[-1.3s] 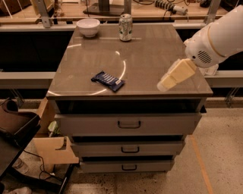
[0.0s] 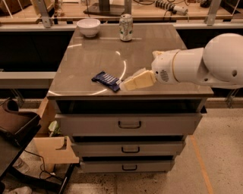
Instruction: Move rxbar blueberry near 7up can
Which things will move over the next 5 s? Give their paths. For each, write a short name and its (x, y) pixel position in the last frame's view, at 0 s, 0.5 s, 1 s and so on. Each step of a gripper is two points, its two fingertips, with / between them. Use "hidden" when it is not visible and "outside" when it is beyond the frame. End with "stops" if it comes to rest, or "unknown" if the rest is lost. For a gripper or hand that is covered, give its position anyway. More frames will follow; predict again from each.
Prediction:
robot gripper: (122, 87)/(153, 53) (112, 91)/(144, 59) (105, 91)/(135, 61) (99, 91)/(127, 60) (95, 92)/(123, 62) (92, 93)/(119, 63) (92, 90)/(113, 66) (92, 85)/(107, 69) (94, 81)/(102, 72) stops

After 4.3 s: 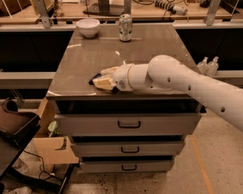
dark blue rxbar blueberry: (106, 82) (106, 82) (106, 82) (106, 82) (106, 82) (106, 82) (106, 82) (106, 82) (108, 73) (113, 59) (119, 45)
robot gripper: (94, 81)/(102, 72) (94, 81)/(102, 72) (94, 81)/(102, 72) (94, 81)/(102, 72) (94, 81)/(102, 72) (94, 81)/(102, 72) (94, 81)/(102, 72) (94, 81)/(102, 72) (96, 73)/(104, 63) (101, 60)/(109, 50) (108, 46)/(115, 36)

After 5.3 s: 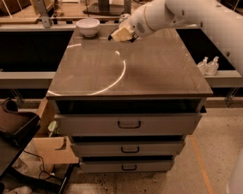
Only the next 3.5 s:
dark blue rxbar blueberry: (124, 35) (128, 31) (133, 32) (138, 35) (144, 39) (145, 41) (145, 42) (145, 47)
robot gripper: (112, 36)/(120, 27) (117, 32)/(124, 23) (123, 32)/(130, 24) (129, 35)/(136, 28) (136, 39)/(142, 32) (137, 41)/(143, 34) (137, 42)/(143, 36) (135, 44)/(145, 35)

